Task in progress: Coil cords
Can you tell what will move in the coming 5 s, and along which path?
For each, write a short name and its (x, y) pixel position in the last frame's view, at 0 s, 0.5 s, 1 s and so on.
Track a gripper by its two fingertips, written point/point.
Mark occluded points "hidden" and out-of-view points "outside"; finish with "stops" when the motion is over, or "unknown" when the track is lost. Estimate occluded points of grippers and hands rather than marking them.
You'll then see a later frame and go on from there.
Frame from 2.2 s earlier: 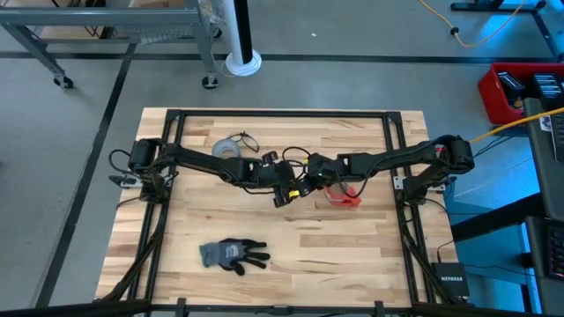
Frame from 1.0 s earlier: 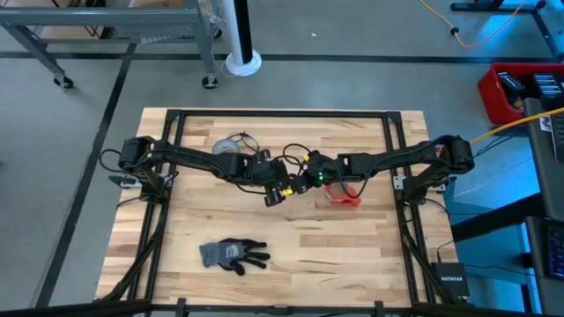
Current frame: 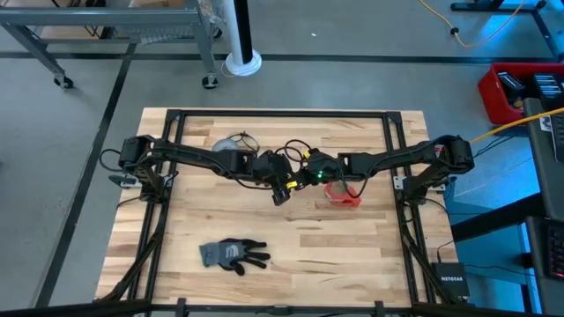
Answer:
black spool with yellow cord: hidden hidden hidden hidden hidden hidden hidden hidden (279, 166) (283, 165) (306, 151)
robot's left gripper: (290, 180)/(290, 180) (292, 182)/(292, 182) (290, 184)/(290, 184) (289, 186)/(289, 186) (289, 189)/(289, 189) (289, 186)/(289, 186) (289, 179)/(289, 179) (288, 180)/(289, 183) (281, 187)/(283, 190) (251, 176)/(251, 177) (207, 158)/(207, 159)
robot's right gripper: (293, 177)/(293, 177) (290, 172)/(291, 172) (290, 170)/(290, 170) (289, 170)/(290, 170) (289, 169)/(289, 169) (289, 168)/(289, 168) (288, 165)/(288, 165) (287, 164)/(287, 164) (287, 164)/(287, 164) (289, 163)/(289, 163) (313, 150)/(313, 149)

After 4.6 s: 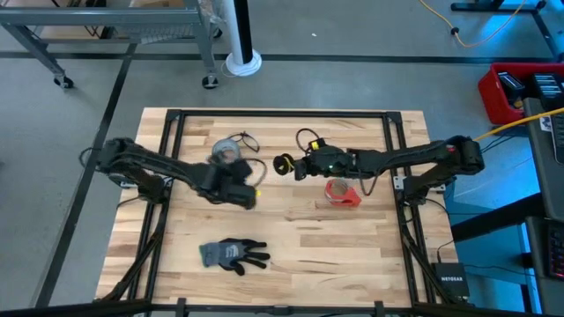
black spool with yellow cord: (284, 165) (311, 148) (321, 151) (331, 154) (334, 158) (331, 163) (326, 167) (312, 175) (294, 187) (275, 198) (280, 201)
robot's left gripper: (241, 170)/(241, 171) (203, 160)/(203, 161) (205, 170)/(206, 170) (212, 172)/(212, 172) (213, 166)/(213, 166) (228, 177)/(228, 177) (232, 172)/(233, 172) (253, 177)/(253, 177) stops
robot's right gripper: (291, 162)/(291, 162) (320, 146)/(320, 146) (342, 148)/(342, 148) (341, 155)/(341, 155) (341, 159)/(341, 159) (336, 167)/(336, 167) (333, 167)/(333, 167) (313, 173)/(313, 173) (286, 180)/(286, 180) (282, 196)/(282, 196) (289, 199)/(289, 199)

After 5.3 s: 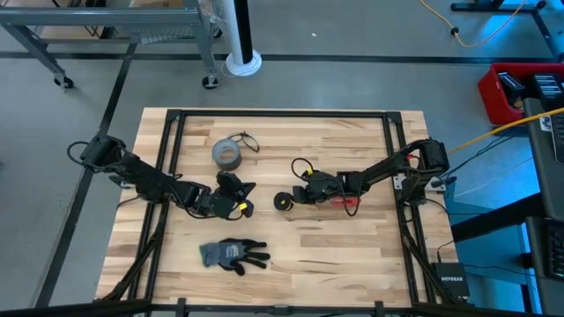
black spool with yellow cord: (283, 202) (282, 216) stops
robot's left gripper: (256, 184)/(256, 184) (256, 184)/(256, 184) (250, 175)/(250, 175) (216, 158)/(216, 158) (203, 162)/(203, 162) (213, 175)/(213, 176) (220, 184)/(220, 184) (221, 174)/(221, 174) (222, 164)/(222, 164) stops
robot's right gripper: (290, 200)/(290, 200) (289, 200)/(293, 200) (288, 196)/(293, 196) (299, 176)/(301, 173) (331, 162)/(334, 157) (345, 162)/(347, 157) (346, 166)/(348, 163) (342, 171)/(344, 168) stops

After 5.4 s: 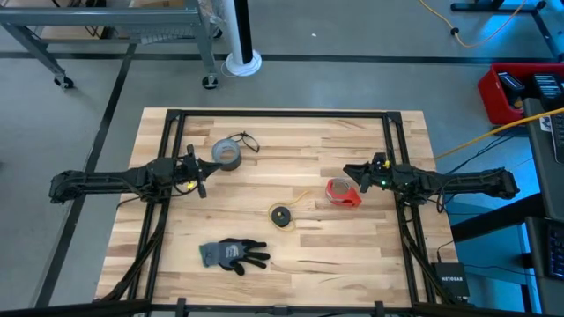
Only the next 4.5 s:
robot's right gripper: (343, 169)/(345, 167) (348, 165)/(349, 162) (352, 161)/(352, 159) stops

